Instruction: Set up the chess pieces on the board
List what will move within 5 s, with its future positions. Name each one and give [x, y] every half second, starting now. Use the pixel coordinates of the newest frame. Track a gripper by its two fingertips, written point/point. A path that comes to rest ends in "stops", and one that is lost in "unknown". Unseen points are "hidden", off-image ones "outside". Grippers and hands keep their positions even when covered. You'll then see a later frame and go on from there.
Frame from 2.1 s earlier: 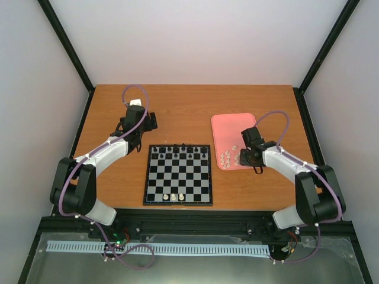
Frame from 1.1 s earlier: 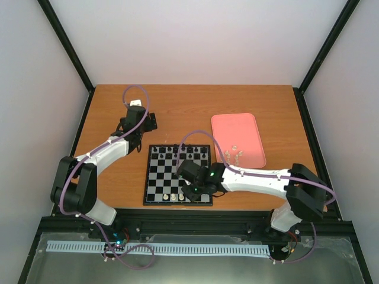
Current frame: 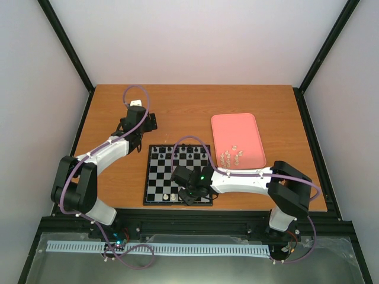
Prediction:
robot's right gripper: [185, 195]/[188, 192] [184, 197]/[189, 191] [182, 193]/[190, 186] [195, 166]/[217, 154] [221, 139]/[246, 136] [225, 134]/[241, 133] [227, 142]/[241, 142] [229, 146]/[240, 146] [230, 146]/[238, 146] [231, 142]/[238, 142] [229, 143]/[242, 143]

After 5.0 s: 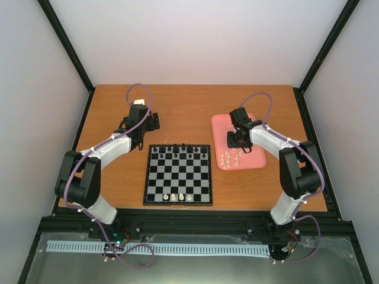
robot's right gripper: [229, 143]/[242, 143] [228, 148]/[240, 147] [229, 149]/[239, 149] [231, 149]/[237, 148] [232, 143]/[237, 143] [232, 139]/[237, 139] [216, 146]/[220, 145] [199, 186]/[203, 183] [199, 198]/[203, 196] [195, 196]/[200, 194] [195, 197]/[200, 195]

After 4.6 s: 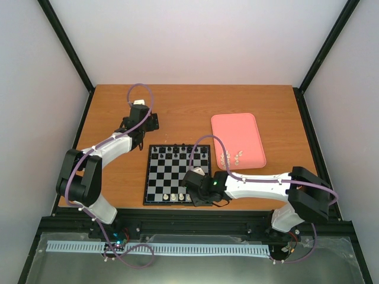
robot's right gripper: [195, 196]/[199, 194] [195, 197]/[200, 195] [195, 199]/[200, 196] [193, 201]/[202, 196] [193, 190]/[211, 182] [225, 157]/[252, 157] [237, 143]/[255, 145] [235, 144]/[247, 146] [235, 147]/[247, 149] [235, 150]/[246, 151] [236, 150]/[246, 152]

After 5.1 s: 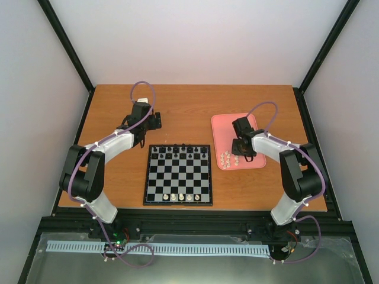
robot's left gripper: [137, 118]/[157, 116] [137, 118]/[157, 116] [136, 118]/[157, 116] [136, 119]/[157, 117] [136, 118]/[156, 117] [135, 118]/[156, 117] [136, 118]/[157, 117] [138, 118]/[158, 118] [138, 117]/[158, 117] [141, 117]/[161, 118] [168, 106]/[187, 112]
robot's right gripper: [237, 150]/[246, 152] [239, 151]/[244, 152] [241, 146]/[245, 147] [214, 140]/[218, 139] [178, 163]/[182, 161] [178, 165]/[181, 162] [213, 138]/[217, 137] [221, 138]/[225, 138] [219, 138]/[224, 138] [218, 130]/[230, 129] [229, 132]/[253, 135]

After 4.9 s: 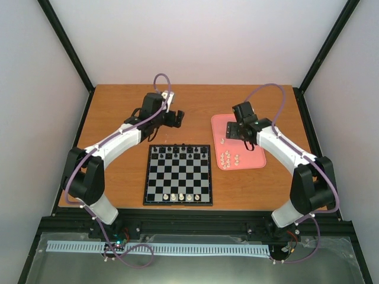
robot's left gripper: [164, 108]/[184, 114] [189, 106]/[204, 113] [212, 131]/[222, 139] [217, 138]/[225, 146] [218, 137]/[224, 144] [220, 138]/[227, 146] [225, 136]/[230, 144] [224, 139]/[228, 145] [225, 141]/[226, 143] [225, 140]/[226, 142] [226, 136]/[227, 138]
robot's right gripper: [227, 131]/[252, 133] [235, 140]/[260, 144] [256, 143]/[281, 152] [251, 145]/[275, 154] [250, 145]/[274, 153] stops

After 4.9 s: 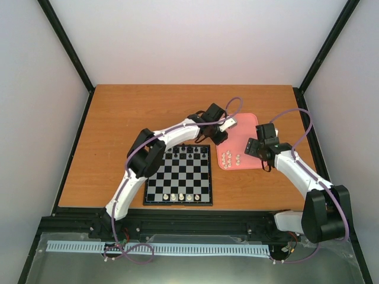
robot's left gripper: [226, 137]/[227, 139] [224, 123]/[226, 125] [187, 130]/[189, 131] [161, 147]/[164, 148] [151, 164]/[154, 164] [153, 181]/[156, 181] [156, 189]/[159, 189] [156, 192]/[159, 192] [157, 195]/[160, 195] stops
robot's right gripper: [248, 146]/[272, 153] [247, 144]/[270, 152] [233, 146]/[257, 152] [230, 146]/[254, 150] [225, 148]/[249, 150] [222, 150]/[246, 151] stops

